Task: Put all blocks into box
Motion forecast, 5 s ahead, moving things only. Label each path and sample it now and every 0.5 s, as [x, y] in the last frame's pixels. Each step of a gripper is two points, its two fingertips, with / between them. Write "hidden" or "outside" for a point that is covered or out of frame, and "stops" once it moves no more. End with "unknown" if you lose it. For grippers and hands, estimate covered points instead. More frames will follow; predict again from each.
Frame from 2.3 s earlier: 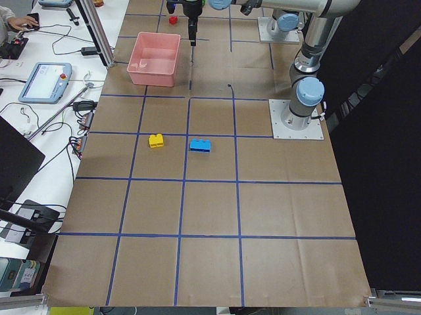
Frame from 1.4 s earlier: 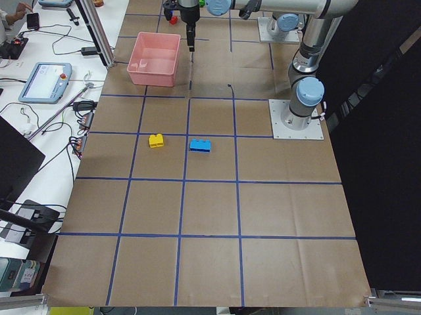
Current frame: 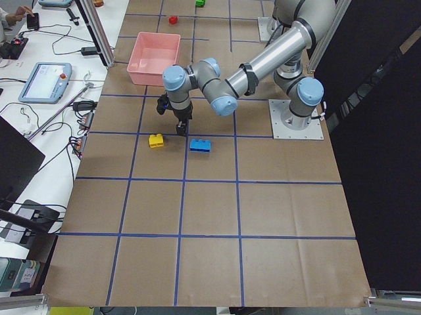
blue block: [200, 146] [200, 146] [199, 144] [196, 139] [192, 134] [188, 126] [185, 119] [185, 118] [184, 117] [172, 91] [159, 66]
robot's left gripper: [186, 137]/[191, 121] [193, 148]/[198, 133] [197, 153]/[202, 139] [196, 151]/[200, 141] [188, 139]/[192, 129] [184, 129]/[188, 119] [182, 126]/[186, 116] [182, 125]/[186, 116] [181, 124]/[184, 114] [170, 104]/[173, 95] [157, 74]/[160, 66]
robot's right gripper: outside outside outside outside outside outside outside outside [201, 3]/outside [200, 6]/outside [199, 6]/[202, 1]

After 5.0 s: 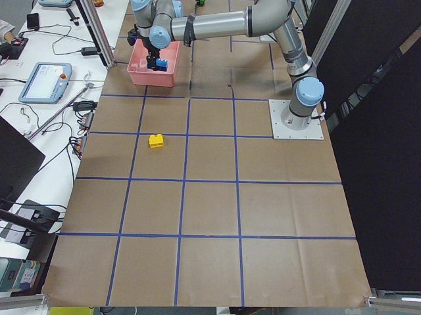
yellow block: [156, 140] [156, 140] [156, 140] [156, 140] [156, 140] [156, 140] [156, 140] [156, 139] [153, 123] [152, 101] [150, 70]
green block: [200, 3] hidden hidden hidden [158, 26] [157, 35] [157, 47] [156, 58] hidden hidden [156, 58]
robot's left gripper: [157, 72]/[159, 64] [154, 62]/[157, 54] [150, 65]/[154, 54] [152, 89]/[155, 76] [159, 120]/[162, 106] [157, 140]/[159, 125] [156, 146]/[158, 132] [157, 148]/[159, 137] [155, 140]/[157, 130] [151, 104]/[155, 97] [147, 69]/[152, 63]
robot's right gripper: [199, 5]/[202, 0] outside outside [175, 1]/outside [159, 27]/[160, 20] [153, 45]/[154, 37] [154, 44]/[155, 34] [157, 21]/[159, 11] outside outside [178, 2]/outside

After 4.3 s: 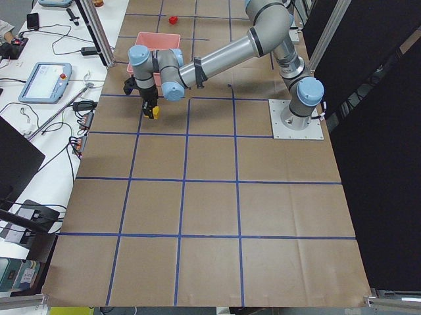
yellow block: [152, 112] [151, 81] [151, 58] [153, 60] [155, 63] stops
red block: [173, 20] hidden hidden hidden hidden hidden hidden hidden hidden [168, 49] [166, 49]
robot's left gripper: [153, 119]/[156, 110] [147, 79]/[152, 72] [152, 63]/[156, 57] [155, 64]/[162, 55] [162, 60]/[168, 50] [174, 57]/[179, 46] [177, 51]/[182, 40] [179, 50]/[183, 39] [181, 50]/[186, 38] [185, 49]/[189, 37] [185, 48]/[190, 37]
robot's right gripper: outside outside [178, 13]/[171, 7] [179, 21]/[172, 15] [178, 23]/[174, 19] [175, 19]/[172, 17] [168, 6]/[167, 3] [163, 11]/[163, 8] [164, 36]/[165, 33] [165, 45]/[167, 37] [165, 40]/[168, 30]

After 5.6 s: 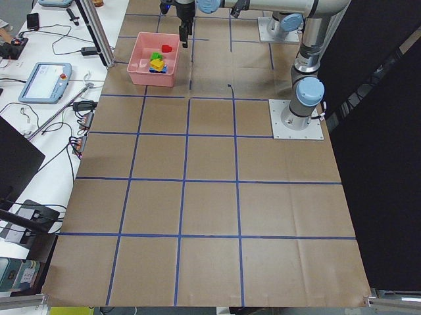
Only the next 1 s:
robot's right gripper: [179, 9]/outside outside outside

